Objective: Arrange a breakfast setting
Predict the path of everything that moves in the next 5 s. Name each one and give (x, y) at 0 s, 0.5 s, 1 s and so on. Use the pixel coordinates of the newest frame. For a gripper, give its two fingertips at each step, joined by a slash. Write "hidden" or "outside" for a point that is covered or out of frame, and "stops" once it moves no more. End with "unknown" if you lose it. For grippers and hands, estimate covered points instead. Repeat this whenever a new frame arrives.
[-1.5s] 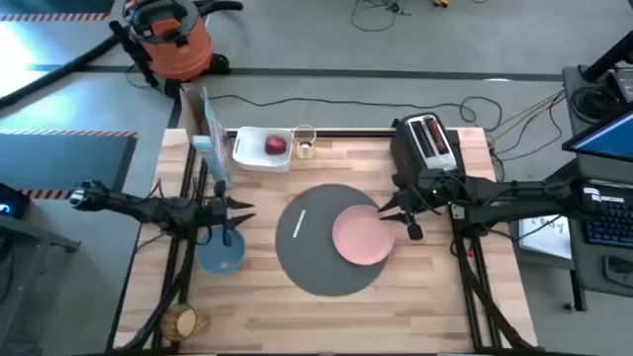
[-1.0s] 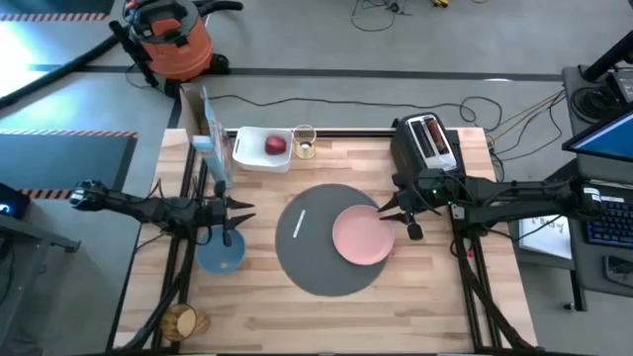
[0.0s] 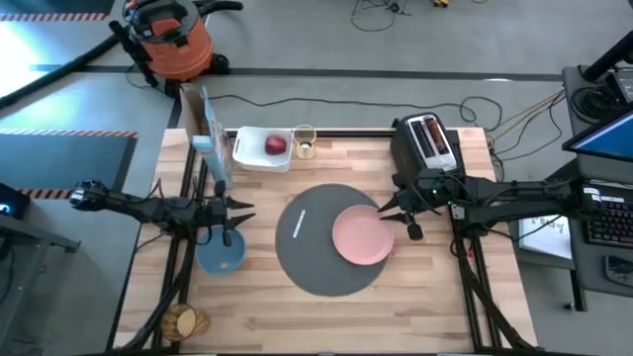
robot's right gripper: (379, 218)/(378, 212) (379, 218)/(378, 212) (379, 218)/(378, 212) (379, 218)/(378, 212) (379, 218)/(378, 212) (379, 218)/(378, 212) (396, 151)/(400, 146) (419, 139)/(424, 136) stops

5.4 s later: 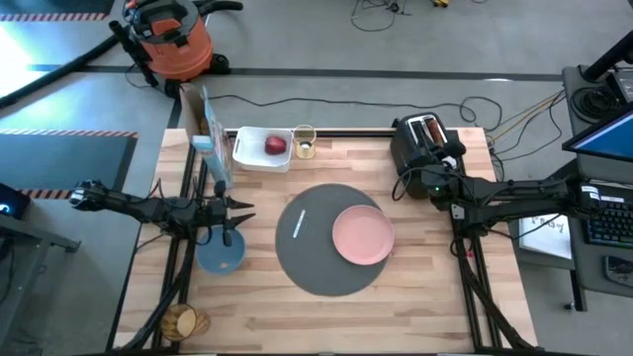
robot's left gripper: (255, 207)/(256, 213) (255, 207)/(256, 213) (255, 206)/(256, 213) (255, 206)/(256, 212) (247, 192)/(248, 199) (245, 187)/(246, 193) (240, 178)/(242, 183) (248, 172)/(250, 177) (261, 173)/(267, 176) (268, 180)/(282, 188) (261, 187)/(278, 192)

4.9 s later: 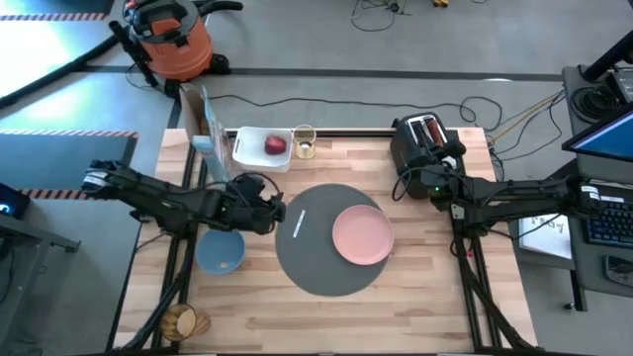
blue bowl: (221, 249) (221, 249) (221, 249) (221, 249) (221, 249) (230, 248) (265, 228) (291, 221) (303, 229) (306, 233) (306, 233)
robot's left gripper: (266, 186)/(282, 192) (251, 214)/(267, 220) (240, 253)/(257, 259) (237, 255)/(253, 264) (239, 257)/(248, 263) (244, 262)/(245, 262) (279, 245)/(279, 245) (307, 242)/(307, 242) (308, 252)/(308, 252) (309, 254)/(310, 258) (308, 232)/(312, 244)

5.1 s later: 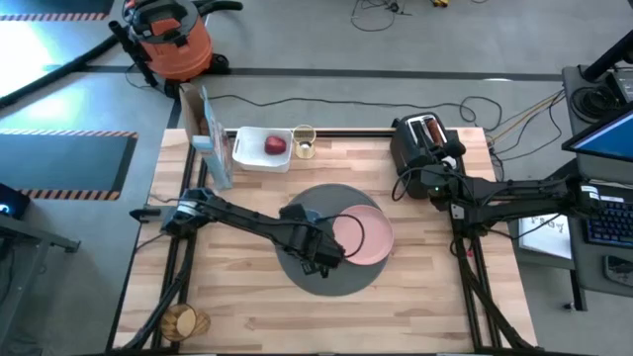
light blue cereal box: (210, 141) (210, 141) (210, 141) (210, 141) (210, 141) (210, 141) (210, 141) (210, 141) (205, 141) (207, 146) (220, 159)
robot's left gripper: (303, 227)/(308, 240) (270, 203)/(284, 215) (252, 204)/(268, 207) (228, 195)/(245, 195) (217, 182)/(236, 181) (218, 187)/(239, 187) (213, 176)/(233, 173) (210, 170)/(229, 165) (212, 168)/(220, 166) (219, 175)/(226, 173) (219, 197)/(226, 196)

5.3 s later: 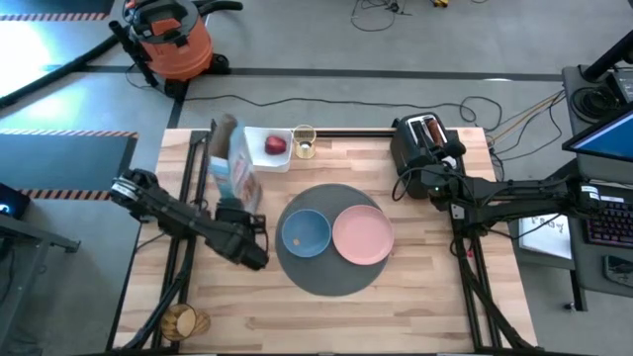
light blue cereal box: (234, 171) (258, 186) (262, 198) (257, 213) (253, 230) (253, 247) (251, 261) (249, 269) (249, 274) stops
robot's left gripper: (233, 211)/(241, 212) (243, 221)/(250, 225) (240, 227)/(247, 231) (234, 235)/(241, 240) (231, 251)/(237, 255) (221, 270)/(225, 276) (219, 279)/(222, 286) (220, 282)/(224, 288) (222, 280)/(226, 287) (220, 282)/(224, 288) (224, 275)/(228, 281)

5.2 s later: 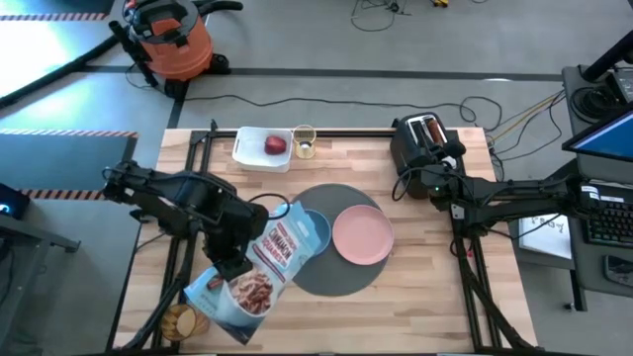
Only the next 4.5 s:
light blue cereal box: (252, 273) (254, 271) (256, 269) (259, 263) (262, 257) (259, 259) (257, 260) (258, 259) (253, 265) (252, 264)
robot's left gripper: (225, 275)/(228, 280) (226, 273)/(230, 278) (230, 268)/(235, 272) (237, 259)/(242, 262) (239, 255)/(244, 258) (238, 257)/(243, 259) (236, 259)/(242, 260) (237, 258)/(243, 260) (233, 264)/(238, 268) (232, 265)/(238, 267)

